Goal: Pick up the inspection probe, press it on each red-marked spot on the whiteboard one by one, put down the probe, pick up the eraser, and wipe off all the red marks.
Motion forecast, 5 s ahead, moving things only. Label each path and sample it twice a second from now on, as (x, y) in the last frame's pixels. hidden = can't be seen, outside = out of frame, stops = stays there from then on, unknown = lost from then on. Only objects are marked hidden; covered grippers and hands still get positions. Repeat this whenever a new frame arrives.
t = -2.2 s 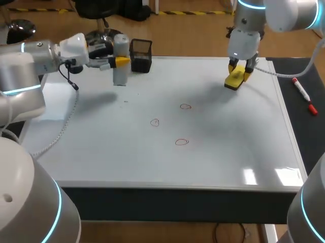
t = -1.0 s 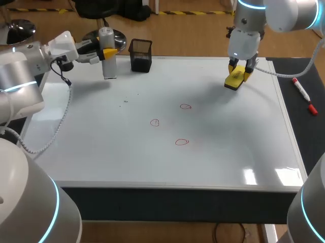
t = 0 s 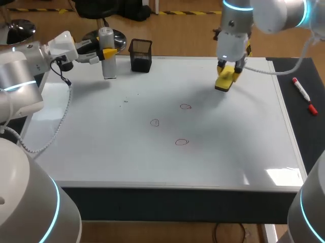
yellow whiteboard eraser: (226, 78) (205, 83) (185, 92) (169, 103) (158, 112) (149, 116) (146, 120) (150, 122) (159, 123) (163, 117) (169, 108)
robot's right gripper: (229, 76) (206, 80) (186, 89) (169, 100) (158, 110) (147, 114) (145, 118) (150, 121) (161, 122) (163, 117) (167, 104)

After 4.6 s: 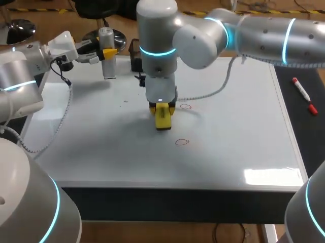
gray cylindrical inspection probe: (108, 53) (108, 53) (108, 53) (108, 53) (108, 53) (108, 53) (108, 53) (108, 53) (117, 53) (130, 54) (151, 64)
yellow whiteboard eraser: (163, 115) (171, 107) (192, 100) (213, 95) (233, 89) (244, 83) (246, 78) stops
robot's left gripper: (110, 44) (110, 44) (110, 44) (110, 44) (110, 44) (110, 44) (110, 44) (110, 44) (112, 44) (133, 45) (166, 55)
robot's right gripper: (163, 113) (169, 103) (193, 97) (215, 96) (238, 87) (248, 82) (250, 76) stops

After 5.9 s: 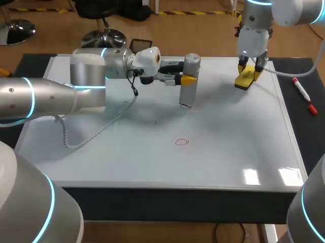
gray cylindrical inspection probe: (189, 80) (190, 81) (190, 83) (190, 83) (188, 78) (174, 70) (150, 63) (131, 59) (120, 59) (112, 59) (112, 58)
yellow whiteboard eraser: (246, 77) (246, 77) (246, 77) (246, 77) (246, 77) (246, 77) (246, 77) (246, 77) (246, 77) (246, 77) (239, 77)
robot's left gripper: (195, 72) (196, 75) (194, 76) (194, 76) (194, 70) (178, 62) (152, 53) (131, 51) (116, 50) (114, 50) (113, 50)

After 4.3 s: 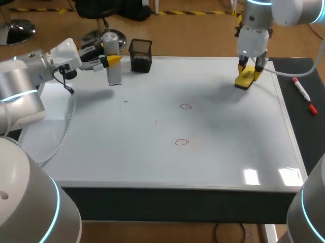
yellow whiteboard eraser: (246, 77) (246, 77) (229, 76) (204, 86) (186, 95) (182, 102) (181, 104) (186, 105) (192, 106) (200, 106) (198, 98)
robot's right gripper: (250, 76) (250, 76) (231, 74) (205, 84) (187, 92) (183, 100) (182, 102) (186, 104) (197, 106) (204, 106) (200, 91)

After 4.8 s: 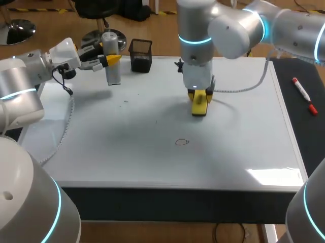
gray cylindrical inspection probe: (112, 58) (112, 58) (112, 58) (112, 58) (112, 58) (112, 58) (112, 58) (114, 60) (134, 72) (151, 87) (169, 102)
yellow whiteboard eraser: (200, 102) (196, 92) (208, 76) (231, 62) (241, 58) stops
robot's left gripper: (113, 50) (113, 50) (113, 50) (113, 50) (113, 50) (113, 50) (113, 50) (115, 51) (136, 64) (161, 80) (182, 94)
robot's right gripper: (201, 99) (196, 88) (209, 72) (234, 58) (244, 56) stops

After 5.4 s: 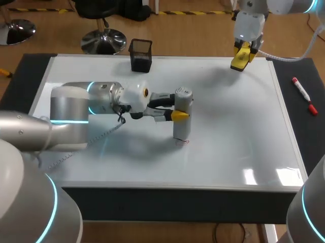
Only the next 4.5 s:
gray cylindrical inspection probe: (183, 114) (183, 116) (183, 117) (183, 118) (179, 111) (160, 88) (141, 73) (124, 68) (118, 66) (116, 64)
robot's left gripper: (187, 105) (186, 110) (187, 112) (187, 112) (183, 104) (163, 81) (142, 66) (124, 60) (118, 58) (116, 57)

